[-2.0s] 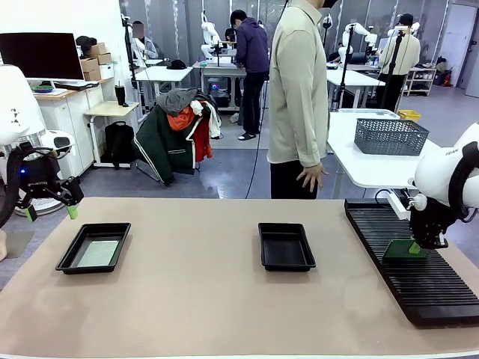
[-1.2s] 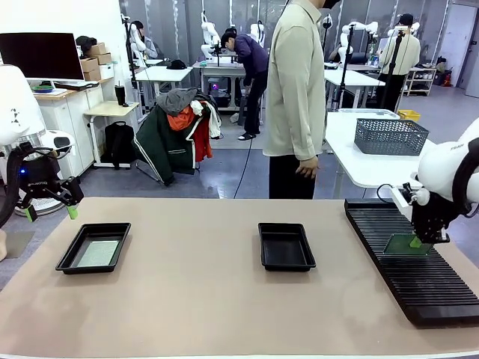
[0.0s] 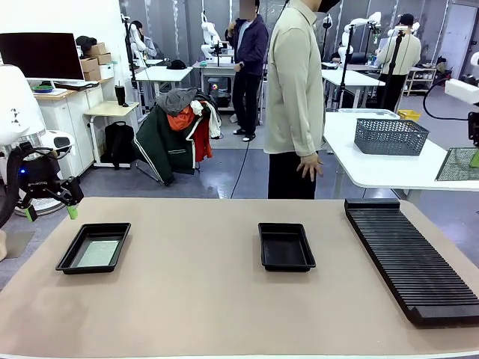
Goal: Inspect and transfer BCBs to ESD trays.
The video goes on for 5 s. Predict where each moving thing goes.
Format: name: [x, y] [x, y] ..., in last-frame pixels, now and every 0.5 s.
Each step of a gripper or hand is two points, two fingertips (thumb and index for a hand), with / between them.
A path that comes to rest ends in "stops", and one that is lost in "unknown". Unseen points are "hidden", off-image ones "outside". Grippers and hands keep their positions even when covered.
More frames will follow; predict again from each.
green circuit board: [464, 164] [472, 154] [472, 155] [469, 156] [448, 159] [404, 167] [361, 190] [323, 208] [293, 221] [285, 229] [282, 235]
human hand: [323, 164]/[322, 176] [319, 161]/[317, 174] [321, 157]/[315, 175] [320, 158]/[308, 177] [320, 159]/[309, 177] [319, 163]/[311, 178] [318, 168]/[311, 177] [318, 170]/[312, 177] [319, 172]/[313, 180] [321, 177]/[314, 185] [322, 180]/[314, 188]
robot's right gripper: [472, 166]/[473, 167] outside outside outside [457, 162]/[458, 162] [405, 166]/[405, 166] [361, 189]/[360, 189] [322, 211]/[321, 210] [292, 222]/[292, 221] [282, 230]/[282, 230] [280, 236]/[280, 235]

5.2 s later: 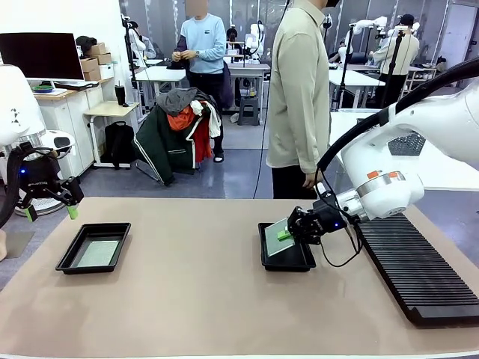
green circuit board: [281, 237] [280, 241] [280, 242] [281, 243] [282, 244] [284, 246] [286, 248] [286, 250] stops
human hand: [322, 181]/[314, 188] [323, 177]/[318, 185] [320, 173]/[315, 180] [317, 168]/[312, 175] [315, 166]/[310, 173] [314, 165]/[309, 172] [314, 164]/[308, 171] [314, 165]/[308, 171] [314, 165]/[308, 171] [314, 165]/[308, 172] [315, 164]/[312, 175]
robot's right gripper: [279, 238]/[278, 238] [276, 242]/[276, 242] [277, 243]/[276, 243] [278, 244]/[277, 244] [279, 246]/[278, 245] [285, 249]/[277, 243] [297, 247]/[277, 235] [317, 237]/[288, 228] [333, 227]/[301, 222] stops

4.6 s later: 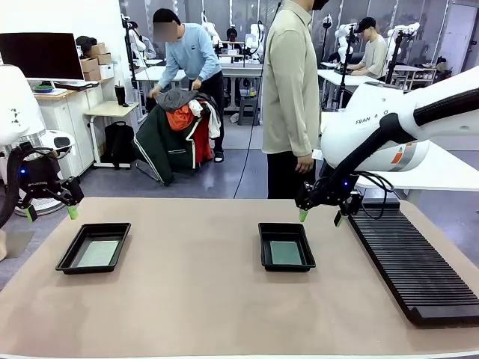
human hand: [314, 165]/[308, 172] [315, 164]/[314, 176] [316, 162]/[313, 178] [319, 168]/[312, 177] [322, 171]/[315, 179] [321, 175]/[314, 183] [320, 177]/[314, 186] [321, 178]/[315, 187] [322, 177]/[316, 186] [324, 176]/[318, 184] [322, 169]/[316, 178]
robot's left gripper: [73, 218]/[37, 220] [73, 218]/[37, 220] [73, 218]/[37, 220] [73, 218]/[37, 220] [77, 216]/[41, 217] [101, 198]/[62, 199] [152, 186]/[113, 186] [212, 187]/[174, 187] [249, 199]/[214, 198] [268, 214]/[235, 212] [275, 226]/[243, 224]
robot's right gripper: [334, 225]/[302, 219] [334, 225]/[302, 220] [334, 225]/[302, 220] [334, 225]/[302, 220] [337, 223]/[305, 217] [355, 221]/[325, 206] [380, 224]/[354, 203] [390, 224]/[368, 202] stops

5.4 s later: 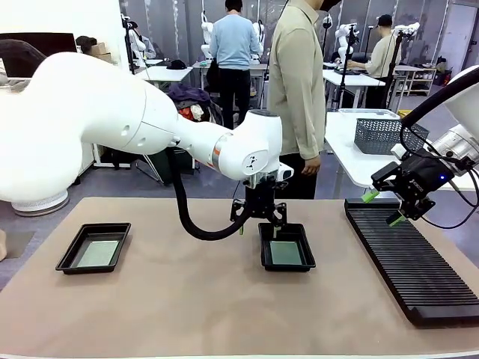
robot's left gripper: [274, 234]/[243, 231] [275, 238]/[245, 234] [274, 241]/[244, 238] [275, 241]/[246, 238] [273, 244]/[250, 242] [268, 246]/[251, 245] [265, 246]/[255, 245] [263, 246]/[257, 246] [261, 246]/[260, 246] [262, 245]/[261, 245] [268, 239]/[267, 239]

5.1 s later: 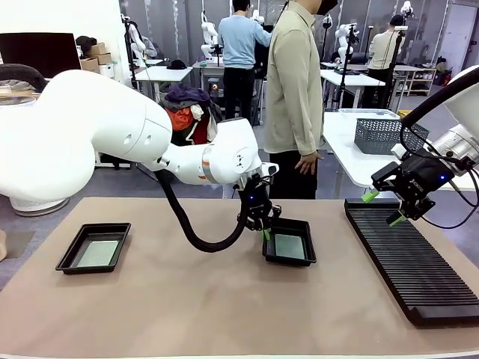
green circuit board: [290, 247] [285, 244] [264, 242] [234, 243] [199, 248] [177, 250] [169, 251] [164, 253] [159, 255] stops
black plastic tray: [288, 242] [284, 238] [263, 237] [234, 237] [199, 241] [177, 243] [169, 245] [165, 246] [160, 248] stops
robot's left gripper: [268, 238]/[267, 238] [268, 236]/[267, 237] [254, 234]/[252, 235] [218, 236]/[217, 237] [181, 242]/[180, 242] [158, 244]/[157, 244] [147, 242]/[146, 243] [143, 245]/[142, 245] [142, 249]/[141, 249] [141, 249]/[140, 249] [146, 248]/[134, 252]

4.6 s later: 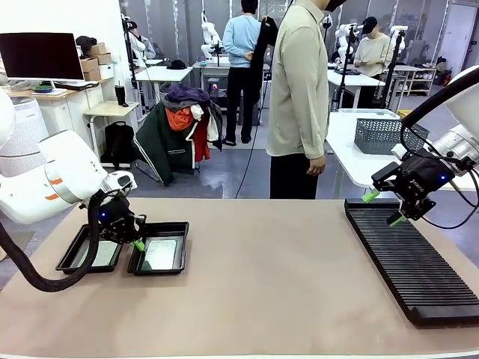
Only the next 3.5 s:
robot's left gripper: [141, 249]/[140, 249] [147, 247]/[132, 251] [151, 234]/[122, 240] [138, 228]/[103, 231] [132, 214]/[94, 216] [128, 207]/[87, 207] stops

